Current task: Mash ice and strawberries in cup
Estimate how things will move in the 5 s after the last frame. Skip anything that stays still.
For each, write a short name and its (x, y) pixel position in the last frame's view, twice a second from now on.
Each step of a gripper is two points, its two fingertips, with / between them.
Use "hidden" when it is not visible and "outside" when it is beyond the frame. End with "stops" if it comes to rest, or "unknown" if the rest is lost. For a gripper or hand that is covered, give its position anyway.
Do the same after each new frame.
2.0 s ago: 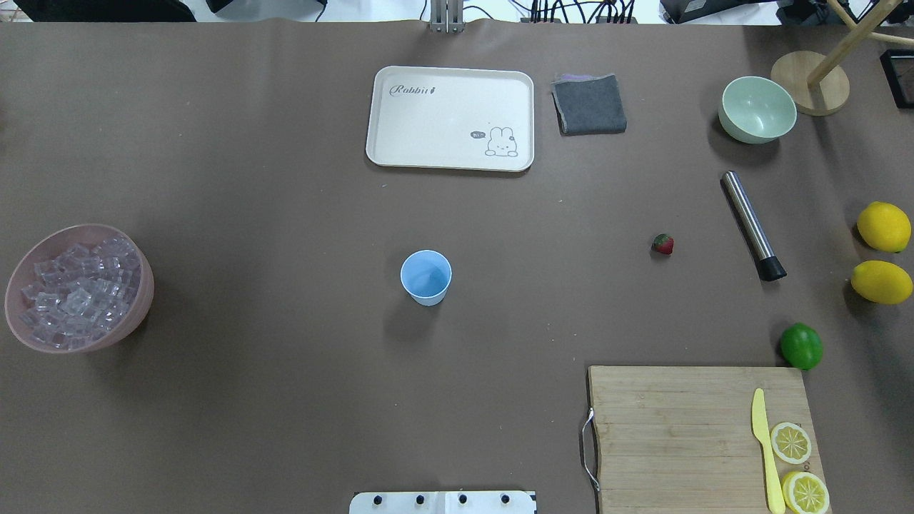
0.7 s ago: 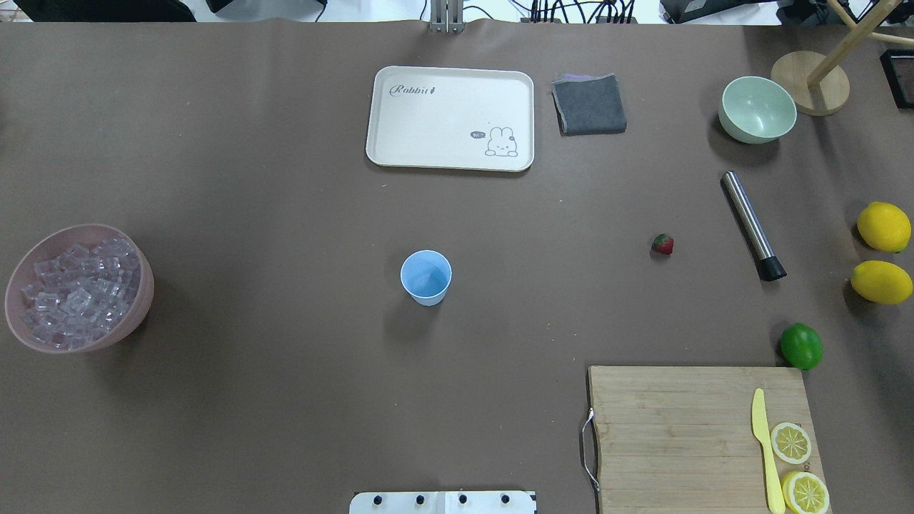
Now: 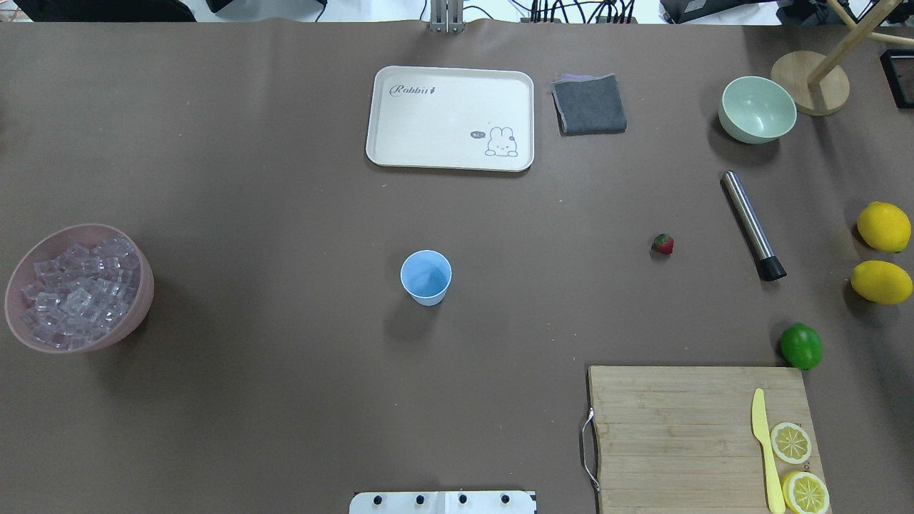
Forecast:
robot's left gripper: outside outside outside outside (31, 164)/(74, 194) (70, 223)/(96, 264) (78, 260)/(96, 300) (76, 279)/(89, 310) (72, 285)/(84, 316) (80, 285)/(92, 315) (84, 294)/(89, 307)

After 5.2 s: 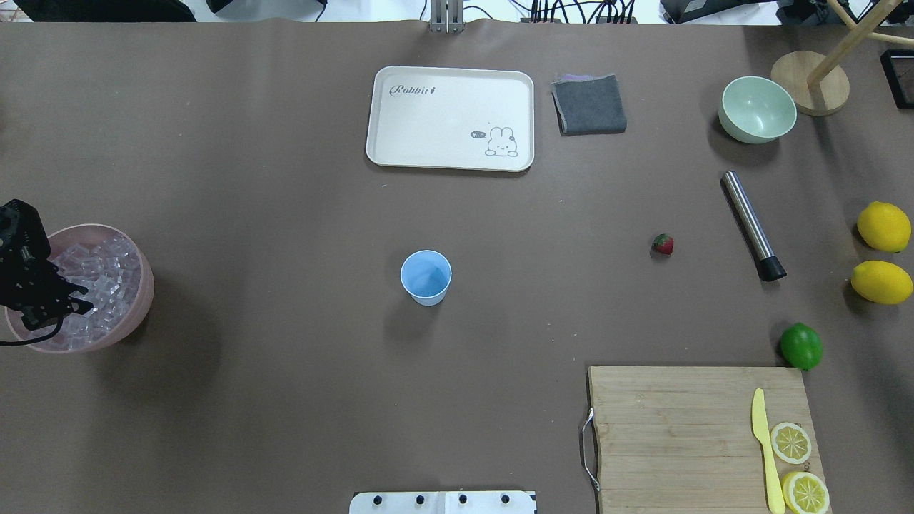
clear ice cube: (83, 297) (107, 251) (160, 199) (234, 182) (309, 208) (384, 233) (423, 262) (430, 275) (427, 280) stops
robot's left gripper: (86, 293)/(91, 305) (101, 258)/(105, 270) (162, 189)/(167, 200) (248, 158)/(256, 167) (332, 182)/(342, 190) (388, 218)/(399, 226) (424, 252)/(436, 261) (429, 262)/(441, 271) (427, 261)/(440, 270) (400, 230)/(440, 261) (323, 189)/(353, 225)

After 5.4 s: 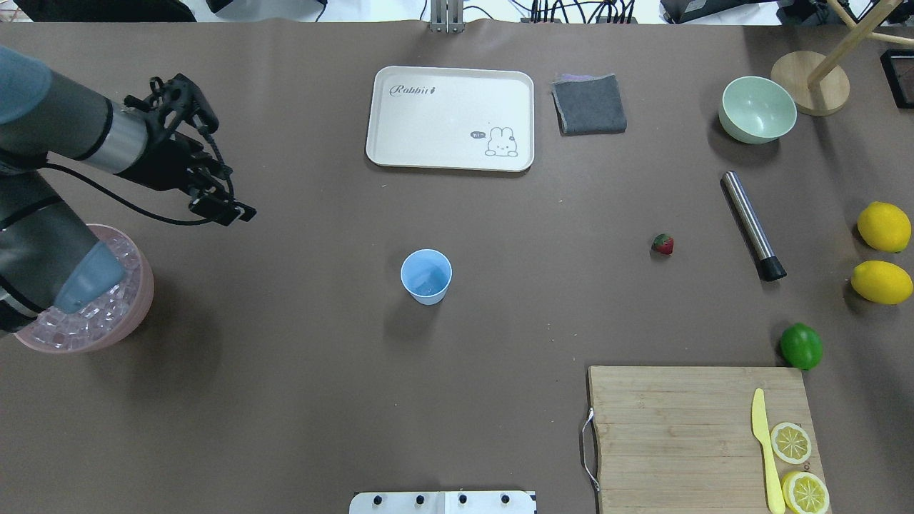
robot's left gripper: (227, 176)/(248, 215) (140, 186)/(153, 230) (103, 207)/(113, 251) (85, 223)/(93, 268) (95, 234)/(102, 278) (104, 245)/(110, 287) (105, 248)/(111, 289) (104, 260)/(109, 288) (101, 276)/(101, 277) (91, 282)/(92, 287) (82, 263)/(88, 300)

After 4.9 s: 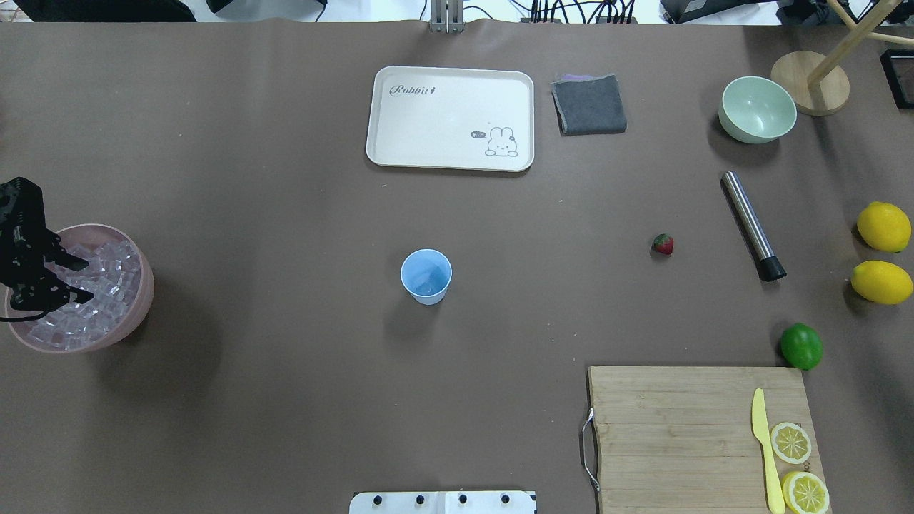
clear ice cube: (97, 287) (97, 287) (97, 287) (97, 287) (101, 288) (101, 284) (102, 262) (111, 220) (160, 200) (223, 189) (368, 227)
robot's left gripper: (84, 267)/(89, 298) (79, 260)/(86, 306) (83, 260)/(91, 305) (89, 263)/(98, 307) (98, 279)/(102, 300) (102, 276)/(105, 298) (87, 255)/(91, 278) (100, 210)/(104, 231) (163, 170)/(170, 189) (266, 178)/(278, 195) (364, 213)/(381, 230)

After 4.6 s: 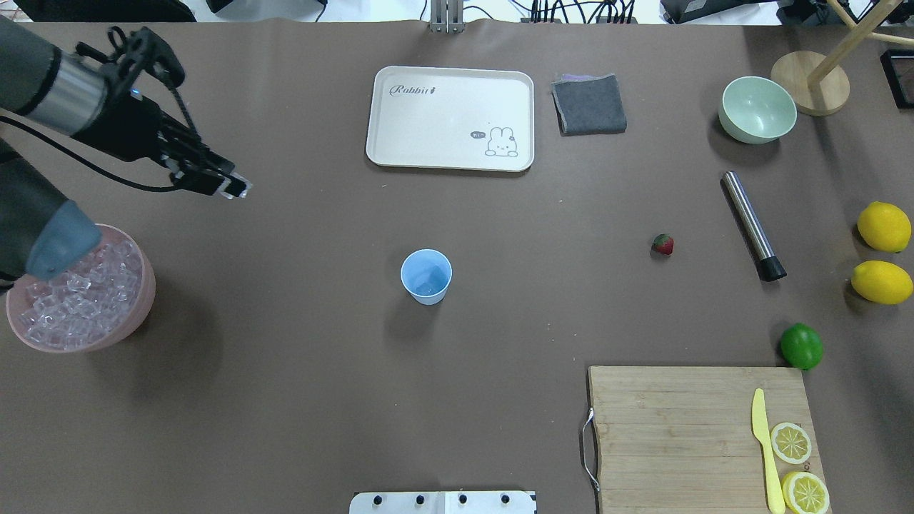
clear ice cube: (237, 187) (384, 237) (418, 269) (426, 279) stops
robot's left gripper: (290, 184)/(302, 201) (380, 223)/(398, 239) (408, 246)/(427, 263) (418, 254)/(436, 271) (418, 260)/(437, 276) (413, 257)/(442, 285) (388, 218)/(426, 252) (312, 153)/(350, 183) (206, 102)/(248, 129) (107, 77)/(154, 96) (61, 57)/(112, 73)
robot's right gripper: outside outside outside outside outside outside outside outside outside (766, 167)/(818, 155) (669, 194)/(720, 179)

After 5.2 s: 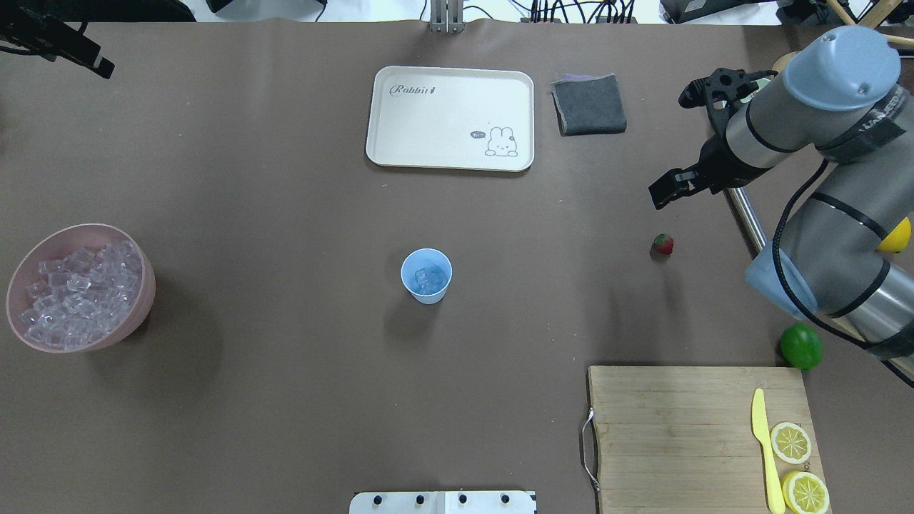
red strawberry: (663, 244) (663, 244) (663, 244) (663, 244) (663, 244) (661, 247) (661, 238) (656, 213) (635, 186) (596, 170) (554, 173)
robot's left gripper: (57, 54)/(108, 71) (41, 48)/(91, 70) (30, 54)/(80, 77) (30, 56)/(81, 80) (30, 57)/(80, 81) (26, 59)/(77, 83) (21, 53)/(74, 78) (21, 55)/(74, 80) (25, 58)/(78, 83) (31, 62)/(83, 86) (38, 71)/(89, 95)
robot's right gripper: (659, 206)/(710, 192) (654, 232)/(705, 219) (655, 240)/(705, 227) (645, 244)/(690, 231) (642, 247)/(681, 234) (649, 242)/(660, 238) (651, 232)/(660, 229) (646, 202)/(656, 199) (622, 171)/(630, 168) (586, 149)/(595, 146) (531, 166)/(540, 162)

